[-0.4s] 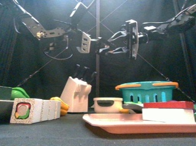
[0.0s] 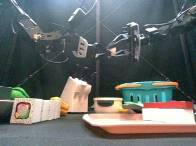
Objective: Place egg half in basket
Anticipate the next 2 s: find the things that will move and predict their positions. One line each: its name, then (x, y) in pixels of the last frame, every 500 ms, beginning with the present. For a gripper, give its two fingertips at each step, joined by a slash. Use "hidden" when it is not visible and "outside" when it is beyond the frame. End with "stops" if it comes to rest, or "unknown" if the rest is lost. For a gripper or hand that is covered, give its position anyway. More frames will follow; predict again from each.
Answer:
white toy egg half: (112, 52) (130, 70) hidden hidden hidden
left gripper: (111, 53)/(106, 57) (102, 44)/(96, 48) (96, 45)/(90, 49) (91, 46)/(83, 51) (87, 46)/(80, 52)
right gripper: (107, 48)/(108, 57) (126, 70)/(130, 74) (128, 78)/(133, 81) (131, 87)/(137, 89) (132, 91)/(138, 93)

